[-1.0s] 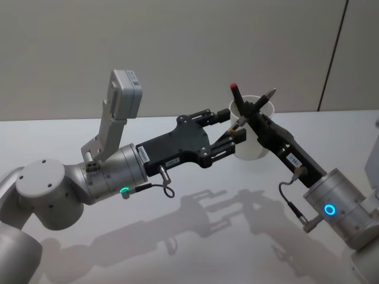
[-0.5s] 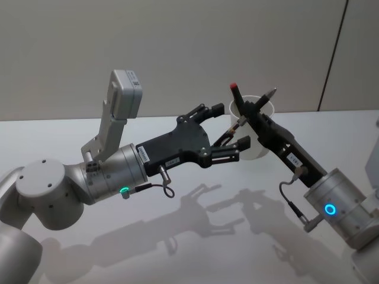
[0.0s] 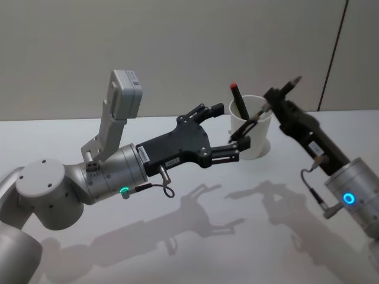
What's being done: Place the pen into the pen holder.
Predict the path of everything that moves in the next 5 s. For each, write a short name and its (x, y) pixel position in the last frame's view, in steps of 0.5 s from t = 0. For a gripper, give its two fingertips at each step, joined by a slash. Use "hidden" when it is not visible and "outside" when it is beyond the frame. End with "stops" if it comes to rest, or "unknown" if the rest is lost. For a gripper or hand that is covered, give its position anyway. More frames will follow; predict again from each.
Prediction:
black pen with silver tip: (265, 109) (278, 94) (290, 79) (297, 68) (281, 80) (262, 104) (250, 131) stops
robot's left gripper: (224, 109)/(248, 141) (224, 109)/(248, 141) (224, 109)/(248, 141) (224, 109)/(248, 141) (224, 109)/(248, 141) (224, 109)/(248, 141) (224, 109)/(248, 141) (224, 109)/(248, 141) (224, 109)/(248, 141) (216, 109)/(243, 138) (201, 106)/(232, 132)
robot's right gripper: (268, 91)/(271, 92) (298, 70)/(303, 70) (306, 53)/(312, 52) (295, 53)/(301, 51) (276, 66)/(282, 64) (263, 75)/(270, 72) (252, 79)/(272, 71) (248, 80)/(281, 67) (261, 70)/(295, 59) (267, 84)/(303, 73) (279, 107)/(316, 96)

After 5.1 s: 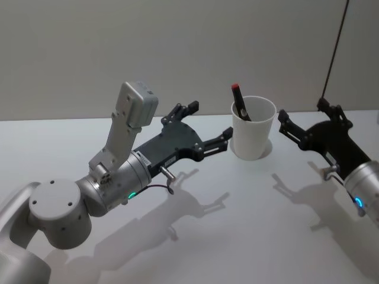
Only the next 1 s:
robot's left gripper: (198, 106)/(230, 131) (180, 103)/(214, 126) (161, 100)/(198, 120)
robot's right gripper: (281, 111)/(319, 100) (291, 130)/(331, 117) (291, 131)/(332, 119)

